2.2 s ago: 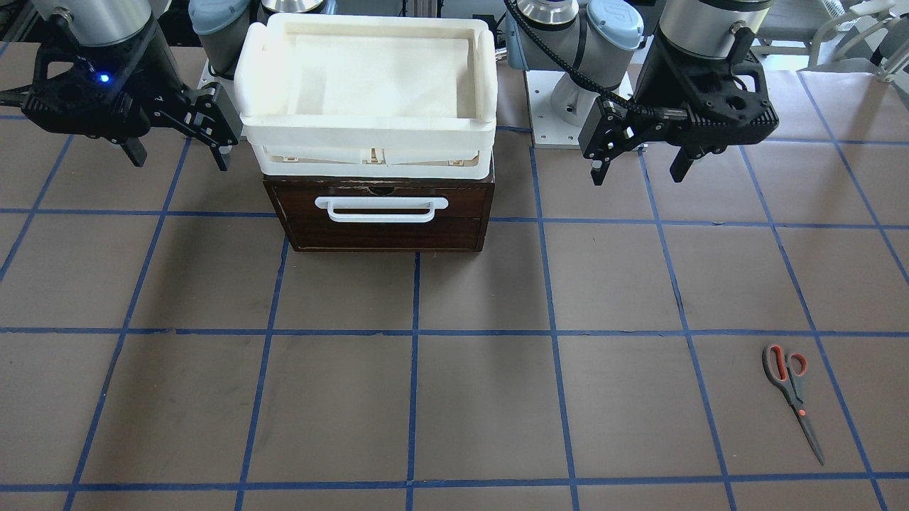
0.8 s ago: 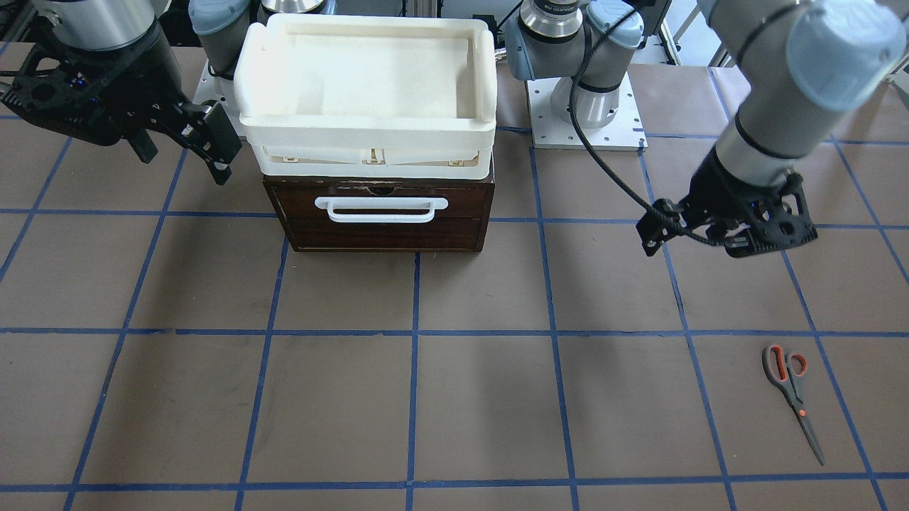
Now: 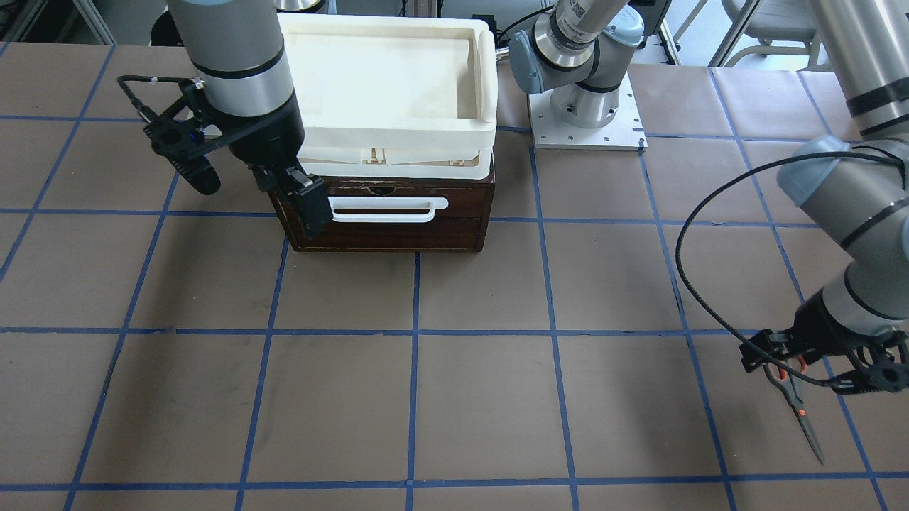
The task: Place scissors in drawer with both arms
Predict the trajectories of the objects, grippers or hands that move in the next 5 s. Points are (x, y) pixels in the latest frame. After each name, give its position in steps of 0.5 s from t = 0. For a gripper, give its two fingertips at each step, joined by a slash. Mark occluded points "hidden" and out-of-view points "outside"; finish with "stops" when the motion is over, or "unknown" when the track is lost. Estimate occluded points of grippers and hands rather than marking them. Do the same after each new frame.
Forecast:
orange-and-grey scissors: (793, 392) (793, 392) (793, 392) (793, 391) (793, 390) (795, 384) (798, 371) (802, 357) (797, 322) (776, 239) (744, 205)
robot's left gripper: (806, 374)/(751, 381) (815, 402)/(763, 404) (817, 395)/(768, 395) (813, 397)/(768, 397) (798, 398)/(777, 398) (800, 395)/(781, 395) (803, 394)/(787, 394) (813, 384)/(795, 384) (808, 337)/(786, 331) (796, 246)/(777, 230) (716, 206)/(703, 186)
robot's right gripper: (326, 244)/(289, 198) (364, 264)/(340, 213) (380, 272)/(363, 219) (396, 273)/(383, 220) (395, 269)/(383, 217) (392, 265)/(380, 213) (395, 262)/(383, 210) (398, 257)/(386, 206) (398, 259)/(385, 207) stops

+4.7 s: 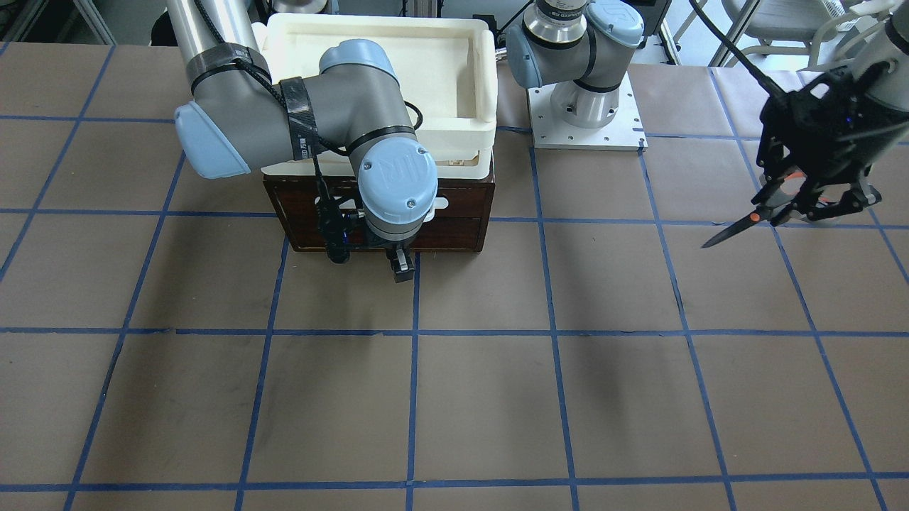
orange-and-grey scissors: (768, 210) (731, 202) (693, 194) (662, 190) (654, 202) (645, 213) (639, 219) (633, 222) (617, 214) (594, 207) (546, 213)
wooden drawer with white handle: (379, 203) (379, 204) (379, 205) (379, 207) (378, 213) (378, 219) (377, 227) (375, 237) (373, 244) stops
robot's left gripper: (777, 225)/(760, 208) (675, 198)/(666, 178) (637, 194)/(631, 175) (653, 201)/(645, 182) (650, 219)/(639, 200) (633, 224)/(623, 206) (624, 234)/(615, 216) (618, 232)/(609, 215) (599, 216)/(591, 198) (578, 213)/(572, 195) (534, 222)/(529, 204)
robot's right gripper: (396, 263)/(384, 212) (397, 265)/(384, 215) (396, 269)/(380, 219) (396, 279)/(377, 229) (397, 295)/(375, 247) (399, 310)/(376, 260) (393, 326)/(368, 277) (391, 344)/(365, 293) (390, 358)/(363, 307) (387, 369)/(360, 318) (389, 377)/(361, 326)

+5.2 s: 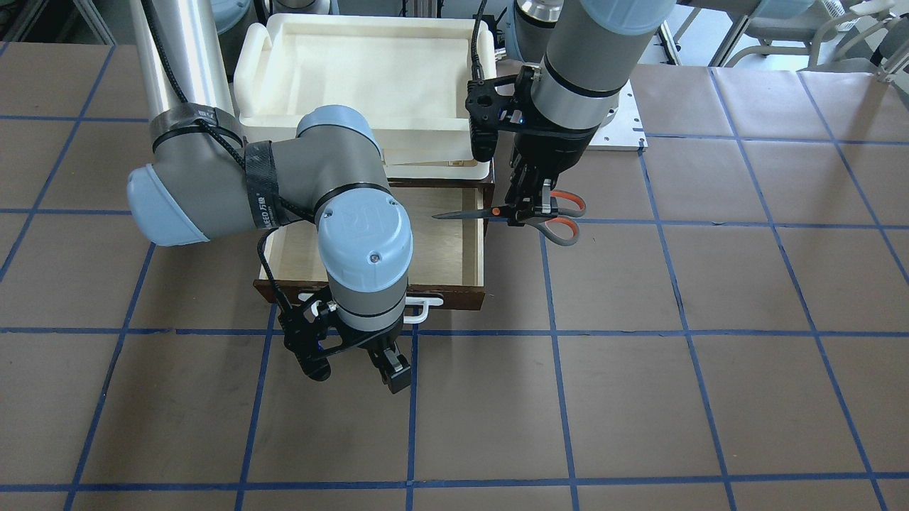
orange-and-grey scissors: (524, 216) (508, 213) (476, 215) (436, 221) (395, 226) (373, 231) (372, 246) stops
robot's left gripper: (515, 223)/(513, 204) (493, 218)/(492, 200) (465, 223)/(464, 205) (406, 239)/(405, 221) (369, 235)/(369, 219) (362, 232)/(363, 216) (359, 239)/(360, 220) (357, 252)/(359, 202) (361, 260)/(361, 209) (429, 281)/(406, 227) (574, 247)/(506, 212)
robot's right gripper: (388, 377)/(359, 325) (352, 368)/(316, 318) (293, 348)/(234, 313) (277, 324)/(203, 308) (255, 294)/(175, 294) (256, 253)/(178, 254) (249, 242)/(171, 241) (246, 218)/(166, 216) (243, 214)/(164, 211) (244, 208)/(164, 205) (244, 191)/(163, 189)

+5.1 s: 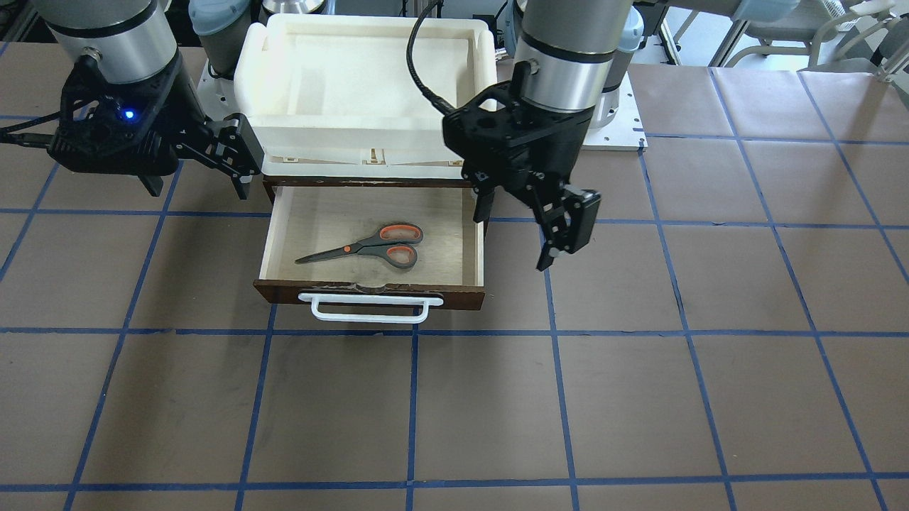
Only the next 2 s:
robot's left gripper: (591, 233)/(518, 203) (649, 170)/(574, 165) (642, 163)/(571, 163) stops

